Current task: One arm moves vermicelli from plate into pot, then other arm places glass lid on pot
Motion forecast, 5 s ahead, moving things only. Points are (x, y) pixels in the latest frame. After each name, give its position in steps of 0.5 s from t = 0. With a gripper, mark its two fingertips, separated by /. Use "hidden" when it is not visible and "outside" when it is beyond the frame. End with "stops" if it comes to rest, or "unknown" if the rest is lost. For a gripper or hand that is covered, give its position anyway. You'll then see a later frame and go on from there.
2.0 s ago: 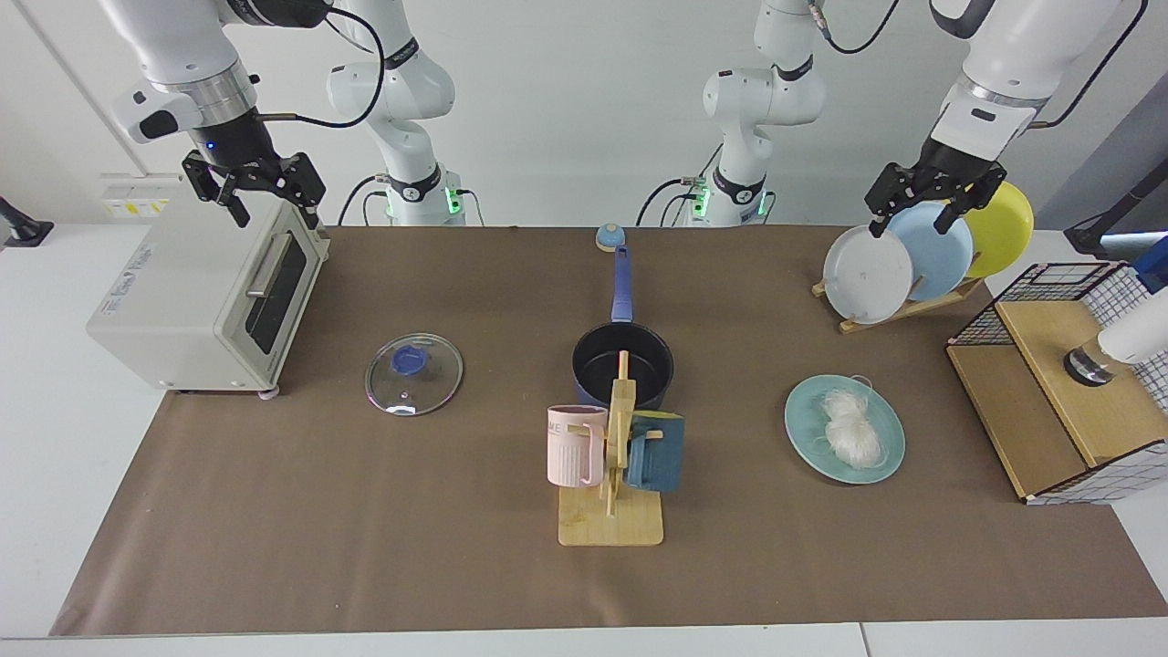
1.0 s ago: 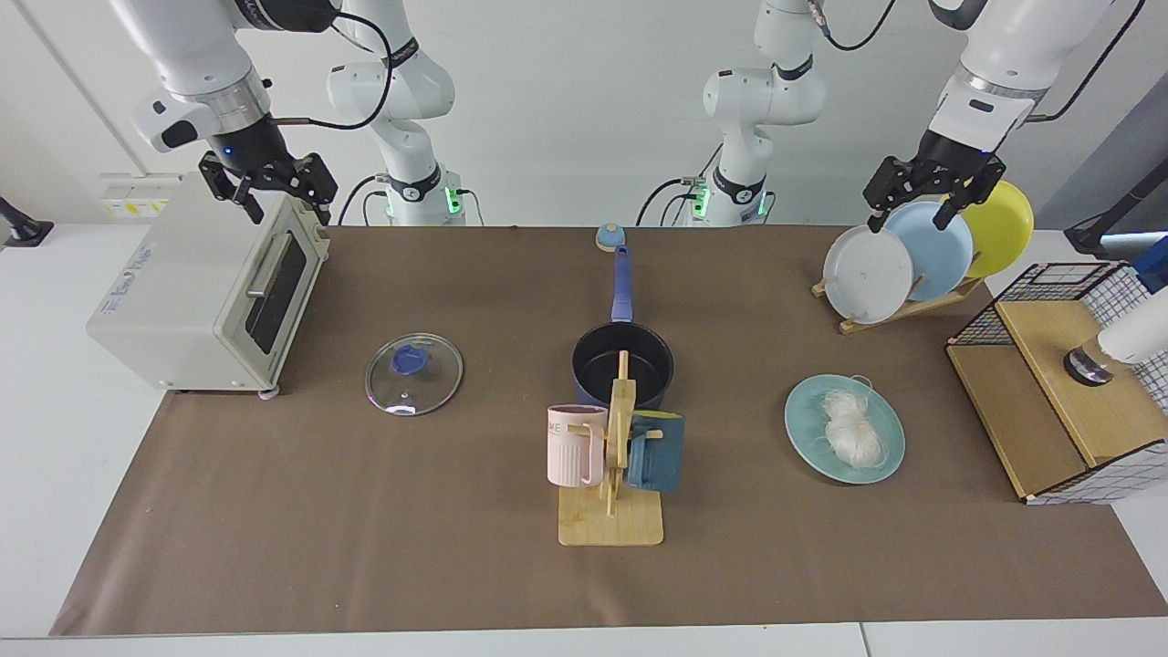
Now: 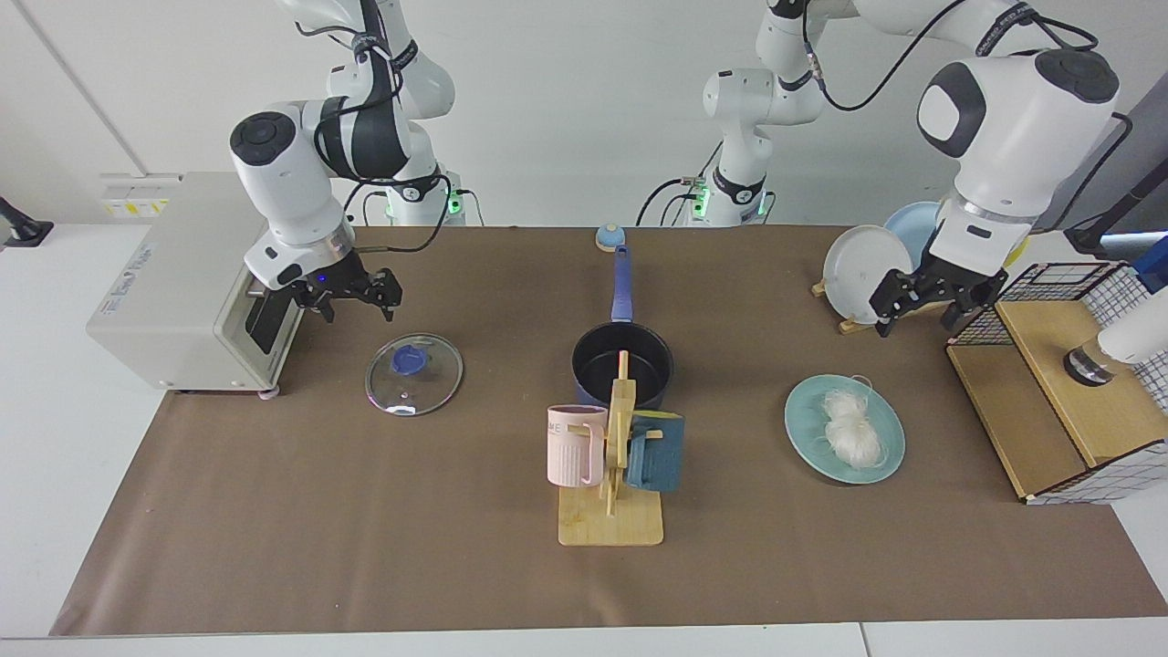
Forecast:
glass lid with blue knob: (414, 374) (414, 374) (414, 374) (414, 374) (414, 374) (402, 365) (389, 338) (381, 315) stops
white vermicelli bundle: (850, 427) (850, 427) (850, 427) (852, 430) (852, 431) (855, 422) (826, 364) (726, 326) (661, 327) (634, 360) (628, 374)
left gripper: (330, 319)/(391, 318) (353, 344)/(411, 342) (371, 360)/(427, 358) (383, 363)/(437, 361) (387, 363)/(436, 361) (379, 353)/(417, 351) (367, 322)/(401, 320) (356, 299)/(393, 297) stops
right gripper: (883, 334)/(949, 328) (880, 364)/(945, 359) (880, 386)/(944, 381) (835, 429)/(887, 423) (829, 436)/(878, 430) (839, 430)/(869, 425) (816, 374)/(838, 368) (714, 334)/(734, 328) (645, 328)/(665, 325) (617, 360)/(639, 358) (614, 372)/(638, 373)

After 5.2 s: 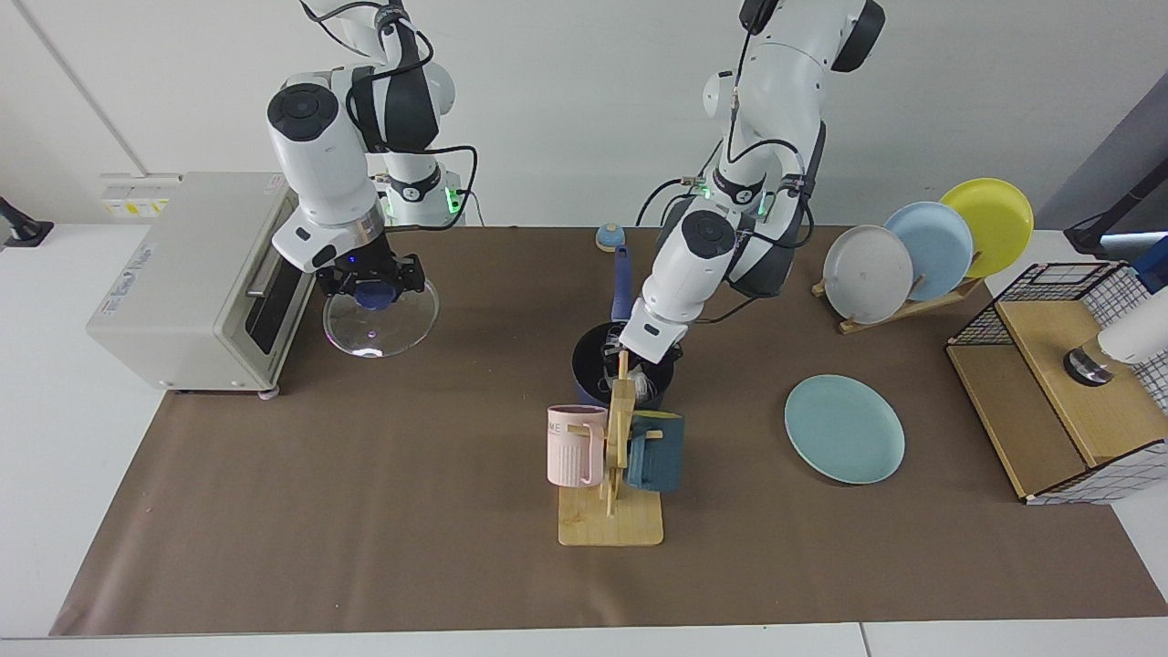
glass lid with blue knob: (381, 314) (397, 314) (417, 314) (476, 316) (597, 319) (615, 342) (619, 360) stops
left gripper: (356, 297)/(394, 296) (372, 297)/(411, 296) (393, 297)/(432, 296) (454, 298)/(490, 296) (581, 303)/(615, 301) (601, 324)/(635, 324) (604, 341)/(639, 341) (604, 343)/(639, 343) (608, 347)/(643, 347) (605, 351)/(649, 351) (599, 338)/(655, 341)
right gripper: (615, 374)/(639, 376) (614, 367)/(652, 370) (613, 358)/(669, 362) (729, 306)/(792, 303) (854, 276)/(922, 280) stops

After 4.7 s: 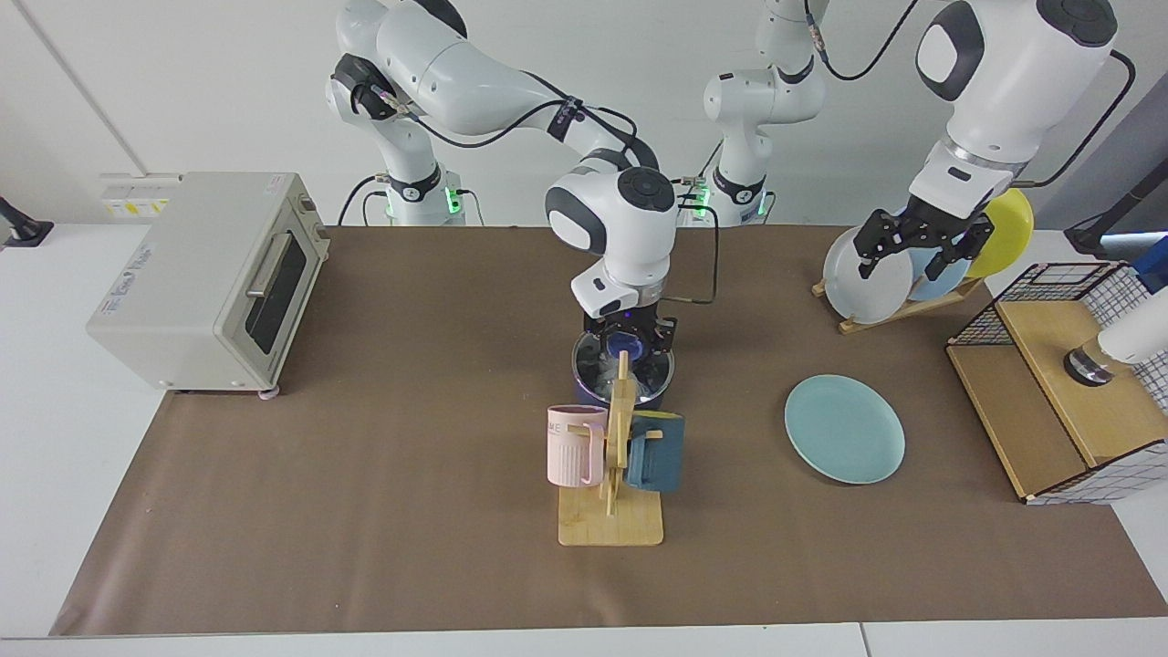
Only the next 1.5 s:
left gripper: (602, 352)/(652, 352) (597, 331)/(657, 336) (452, 301)/(520, 312) (272, 290)/(347, 297)

